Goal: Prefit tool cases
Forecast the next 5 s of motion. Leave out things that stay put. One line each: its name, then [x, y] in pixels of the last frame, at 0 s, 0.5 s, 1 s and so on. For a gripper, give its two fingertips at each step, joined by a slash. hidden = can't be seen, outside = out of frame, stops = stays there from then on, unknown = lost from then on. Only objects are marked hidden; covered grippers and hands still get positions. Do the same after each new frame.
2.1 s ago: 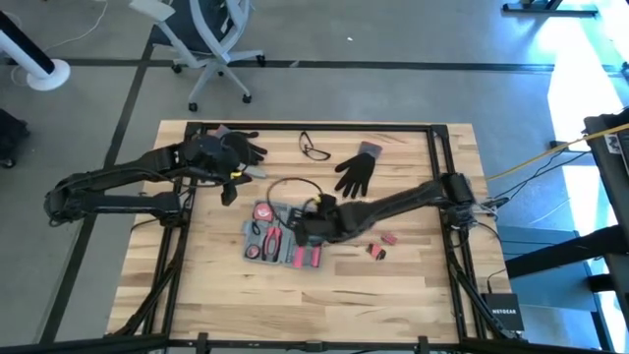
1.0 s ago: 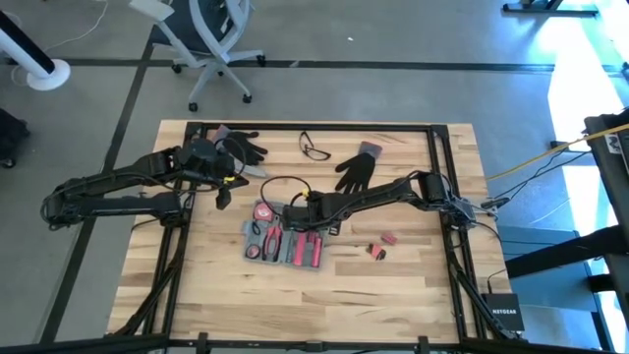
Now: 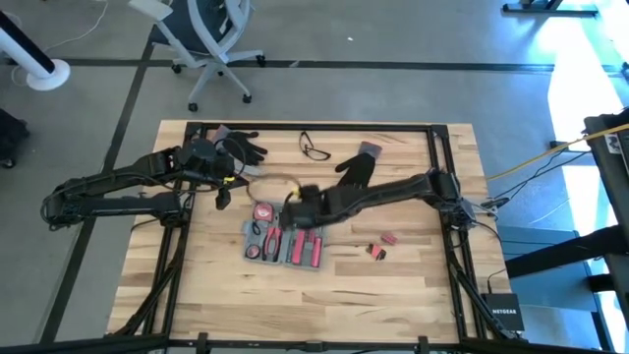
robot's left gripper: [248, 183]/[248, 183] [249, 216]/[249, 216] [256, 225]/[256, 225] [259, 226]/[259, 226] [259, 226]/[259, 226] [259, 226]/[259, 226] [259, 226]/[259, 226] [260, 223]/[260, 223] [258, 229]/[258, 229] [258, 229]/[258, 229] [264, 217]/[264, 217]
robot's right gripper: [301, 220]/[307, 219] [296, 241]/[296, 241] [300, 247]/[300, 247] [294, 246]/[294, 246] [296, 252]/[296, 252] [296, 234]/[296, 234] [305, 246]/[305, 246] [317, 231]/[317, 231] [354, 255]/[361, 250] [397, 262]/[409, 254] [406, 245]/[415, 238]

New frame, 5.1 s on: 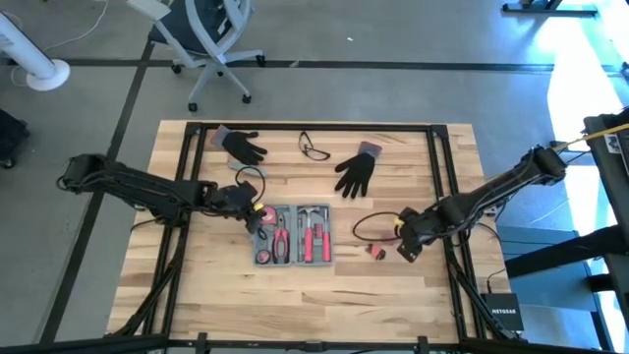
pink screwdriver bit holder: [389, 239] [389, 239] hidden hidden hidden hidden hidden hidden [377, 231] [376, 231] hidden
robot's left gripper: [266, 215]/[266, 215] [267, 204]/[267, 204] [267, 202]/[267, 202] [269, 198]/[269, 198] [279, 192]/[279, 192] [308, 190]/[308, 190] [298, 190]/[298, 190] [298, 190]/[298, 190] [316, 197]/[316, 197] [340, 210]/[340, 210] [349, 216]/[349, 216]
robot's right gripper: [407, 248]/[414, 239] [399, 245]/[405, 235] [388, 241]/[394, 231] [385, 229]/[386, 229] [389, 246]/[389, 246] [399, 244]/[399, 244] [398, 244]/[398, 244] [392, 232]/[392, 232] [375, 207]/[375, 207] [398, 223]/[398, 223] [395, 232]/[395, 232]

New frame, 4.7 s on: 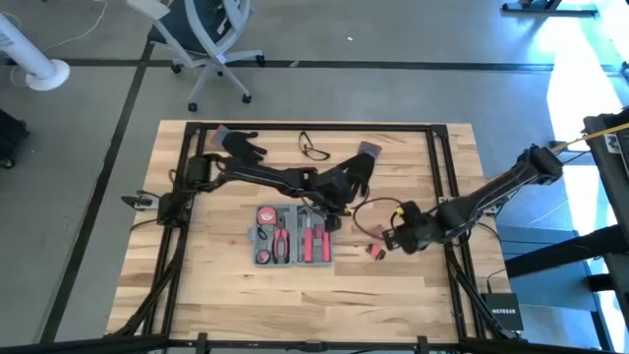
gray tool case: [292, 235] [287, 237] [279, 241] [267, 248] stops
pink-handled hammer: [309, 234] [303, 234] [294, 236] [281, 241] stops
pink screwdriver bit holder: [376, 231] hidden [369, 239] [358, 241] [358, 239] [357, 238] [351, 242] hidden hidden hidden hidden
robot's left gripper: [349, 215]/[349, 215] [335, 215]/[335, 215] [320, 217]/[320, 217] [318, 240]/[318, 240] [334, 227]/[334, 227] [349, 223]/[349, 223] [345, 228]/[345, 228] [335, 251]/[335, 251] [342, 238]/[342, 238] [343, 245]/[343, 245] [344, 250]/[344, 250]
robot's right gripper: [395, 235]/[395, 235] [389, 227]/[389, 227] [378, 228]/[378, 228] [359, 228]/[359, 228] [372, 249]/[372, 249] [368, 240]/[368, 240] [363, 239]/[363, 239] [358, 246]/[358, 246] stops

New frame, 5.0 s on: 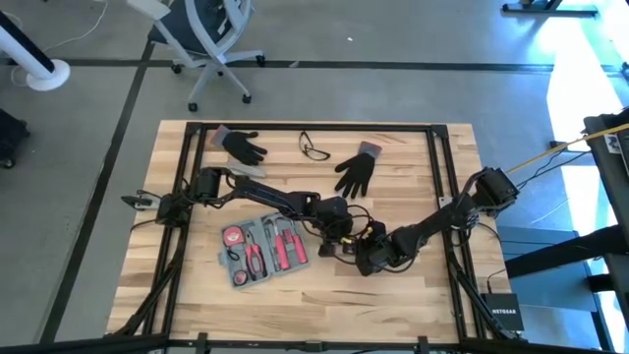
robot's left gripper: [344, 250]/[344, 250] [340, 244]/[340, 244] [339, 236]/[339, 236] [347, 228]/[347, 228] [343, 234]/[343, 234] [341, 231]/[341, 231] [339, 229]/[339, 229] [340, 242]/[340, 242] [336, 241]/[336, 241] [336, 244]/[336, 244] [334, 248]/[334, 248]

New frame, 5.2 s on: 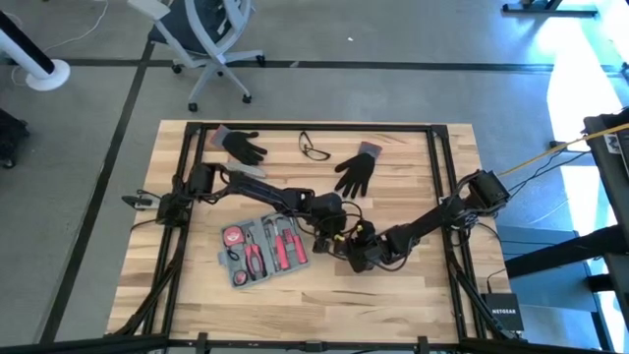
robot's left gripper: [336, 244]/[336, 244] [337, 234]/[337, 234] [335, 227]/[335, 227] [335, 234]/[335, 234] [335, 239]/[335, 239] [336, 243]/[336, 243] [336, 243]/[336, 243] [336, 242]/[336, 242] [335, 237]/[335, 237] [331, 235]/[331, 235] [324, 231]/[324, 231]

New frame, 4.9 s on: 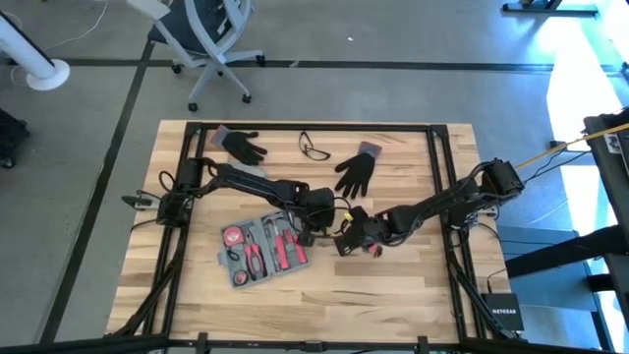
robot's left gripper: [321, 231]/[321, 231] [322, 237]/[322, 237] [325, 240]/[325, 240] [334, 242]/[334, 242] [336, 244]/[336, 244] [331, 243]/[331, 243] [333, 247]/[333, 247] [330, 238]/[330, 238] stops

